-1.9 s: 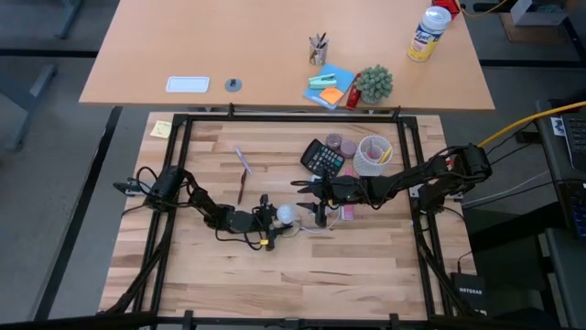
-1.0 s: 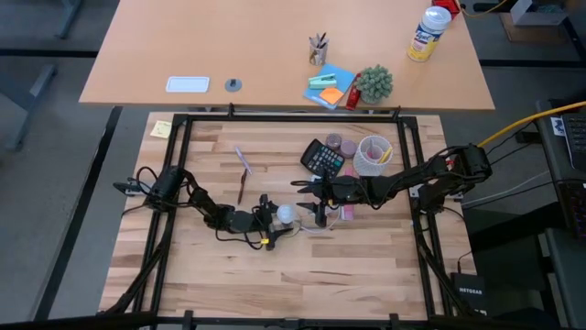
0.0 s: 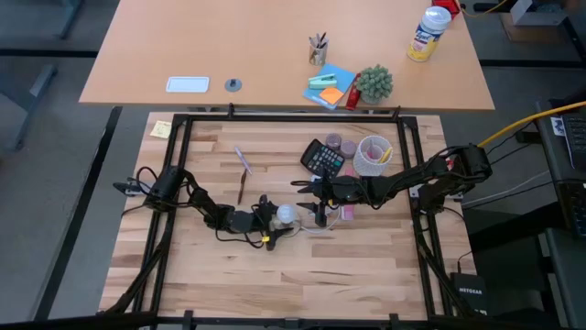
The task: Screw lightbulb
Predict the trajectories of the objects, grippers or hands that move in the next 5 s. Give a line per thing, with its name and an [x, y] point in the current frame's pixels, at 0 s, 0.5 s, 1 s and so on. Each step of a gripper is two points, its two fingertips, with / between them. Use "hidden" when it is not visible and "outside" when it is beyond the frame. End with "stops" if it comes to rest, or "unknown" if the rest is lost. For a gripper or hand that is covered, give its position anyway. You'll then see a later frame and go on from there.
robot's left gripper: [290, 212]/[294, 228] [289, 217]/[292, 233] [286, 214]/[290, 231] [274, 208]/[277, 224] [271, 217]/[274, 232] [271, 224]/[273, 239] [277, 226]/[278, 242] [280, 232]/[280, 241] [283, 236]/[284, 239] [285, 240]/[285, 240] [284, 234]/[284, 234]

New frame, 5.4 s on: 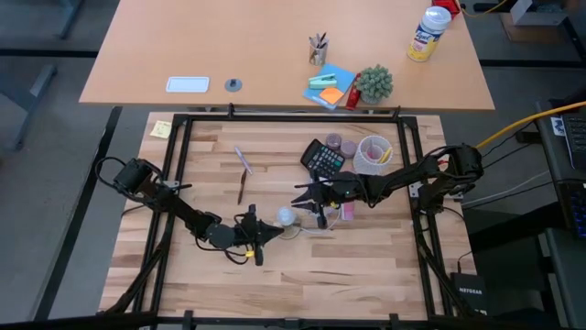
robot's left gripper: [284, 230]/[284, 230] [283, 225]/[283, 225] [283, 225]/[283, 225] [278, 222]/[278, 222] [274, 218]/[274, 218] [273, 226]/[273, 226] [280, 226]/[280, 226] [281, 230]/[281, 230] [282, 226]/[282, 226] [281, 223]/[281, 223] [279, 220]/[279, 220]
robot's right gripper: [292, 204]/[291, 202] [292, 208]/[292, 206] [294, 212]/[293, 210] [295, 218]/[295, 216] [296, 218]/[295, 216] [294, 201]/[293, 199] [293, 201]/[293, 198] [292, 196]/[292, 194] [290, 203]/[290, 201] [292, 211]/[291, 209] [294, 218]/[294, 216]

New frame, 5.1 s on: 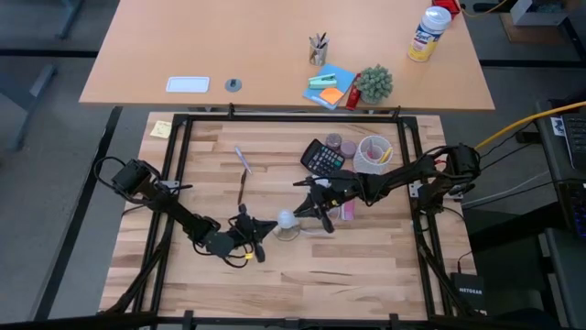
robot's left gripper: [279, 219]/[279, 219] [276, 215]/[276, 215] [268, 217]/[268, 217] [276, 230]/[276, 230] [279, 235]/[279, 235] [282, 229]/[282, 229] [281, 229]/[281, 229] [280, 226]/[280, 226] [278, 222]/[278, 222] [274, 219]/[274, 219] [271, 225]/[271, 225]
robot's right gripper: [295, 219]/[294, 217] [296, 221]/[295, 219] [296, 216]/[295, 214] [293, 199]/[293, 196] [293, 197]/[293, 195] [291, 203]/[291, 201] [291, 209]/[291, 207] [291, 212]/[291, 209] [293, 219]/[292, 216] [293, 218]/[292, 216] [294, 207]/[293, 205]

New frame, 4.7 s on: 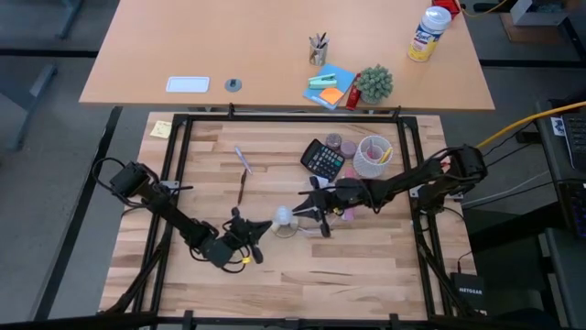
robot's left gripper: [272, 222]/[272, 222] [271, 229]/[271, 229] [274, 235]/[274, 235] [274, 236]/[274, 236] [284, 234]/[284, 234] [285, 230]/[285, 230] [282, 226]/[282, 226] [281, 222]/[281, 222] [280, 227]/[280, 227] [281, 228]/[281, 228] [279, 222]/[279, 222]
robot's right gripper: [293, 214]/[292, 211] [294, 204]/[293, 202] [294, 200]/[294, 197] [294, 197]/[294, 195] [295, 198]/[295, 195] [290, 206]/[290, 204] [290, 209]/[289, 207] [291, 214]/[290, 212] [291, 216]/[290, 214] [287, 200]/[287, 198] [286, 208]/[286, 205]

